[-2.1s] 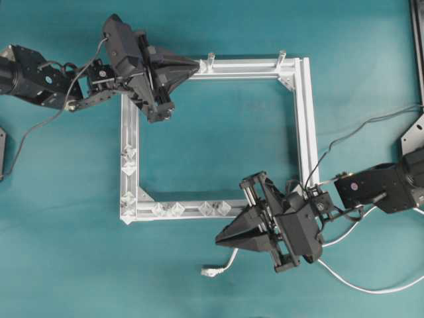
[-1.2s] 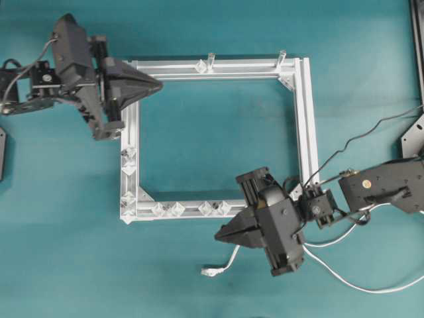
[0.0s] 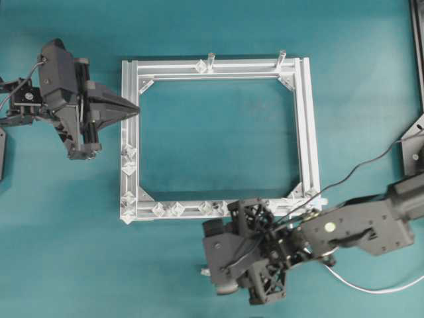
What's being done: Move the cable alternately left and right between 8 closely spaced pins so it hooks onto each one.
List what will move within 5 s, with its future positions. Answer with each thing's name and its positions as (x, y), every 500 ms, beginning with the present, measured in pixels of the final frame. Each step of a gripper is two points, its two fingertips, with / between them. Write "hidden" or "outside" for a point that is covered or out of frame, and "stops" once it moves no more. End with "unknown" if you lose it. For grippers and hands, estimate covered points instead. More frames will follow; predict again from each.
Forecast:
white cable: (328, 248) (328, 248) (328, 248) (328, 248) (328, 248) (332, 248) (343, 250) (354, 253) (358, 253) (358, 251) (358, 249)
left gripper: (140, 109)/(140, 111) (110, 114)/(110, 117) (80, 119)/(80, 122) (51, 124)/(51, 127) stops
right gripper: (238, 263)/(233, 248) (236, 265)/(232, 250) (233, 268)/(230, 253) (231, 270)/(229, 255) (229, 266)/(228, 259) (240, 264)/(239, 260) (268, 260)/(269, 256) (294, 253)/(297, 250) (302, 241)/(306, 239) (301, 221)/(305, 220) (298, 202)/(302, 201)

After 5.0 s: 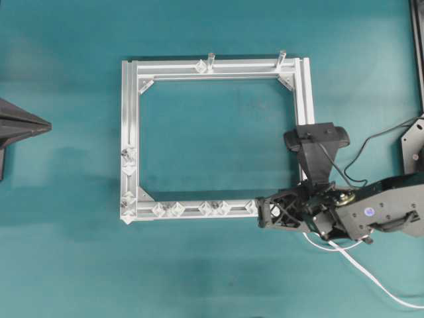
white cable: (358, 249) (358, 249) (357, 247) (349, 241) (342, 239) (341, 243) (340, 246) stops
right gripper: (298, 202)/(302, 201) (298, 201)/(302, 201) (295, 194)/(299, 193) (286, 156)/(290, 156) (256, 156)/(260, 155) (252, 169)/(256, 169) (248, 183)/(252, 182) (244, 200)/(248, 199) (244, 207)/(248, 206) (246, 211)/(250, 211) (248, 219)/(252, 218)

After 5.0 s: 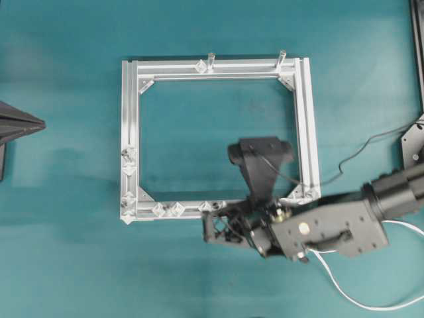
white cable: (338, 248) (336, 246) (331, 243) (329, 241) (327, 238) (326, 236) (326, 236) (325, 236) (324, 235) (323, 234) (319, 231)
right gripper: (248, 219)/(252, 218) (252, 260)/(255, 260) (211, 267)/(215, 266) (200, 252)/(204, 251) (197, 226)/(201, 225) (194, 209)/(198, 208) (193, 208)/(197, 207) (192, 208)/(196, 207) (190, 194)/(194, 194) (188, 173)/(192, 173) (178, 162)/(182, 161)

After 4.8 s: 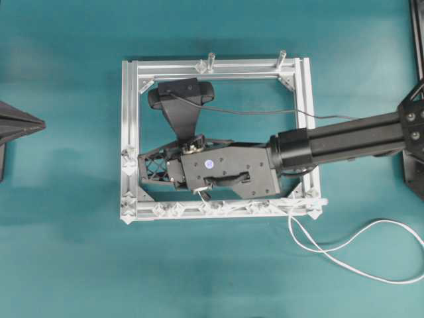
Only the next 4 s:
white cable: (322, 233) (316, 230) (309, 227) (311, 231) (313, 234) (313, 235) (311, 235) (299, 234) (291, 233)
right gripper: (185, 163)/(189, 162) (169, 160)/(173, 159) (151, 159)/(155, 158) (152, 181)/(156, 180) (153, 198)/(157, 198) (153, 203)/(157, 202) (153, 210)/(157, 209) (147, 238)/(151, 238) (144, 257)/(148, 256)

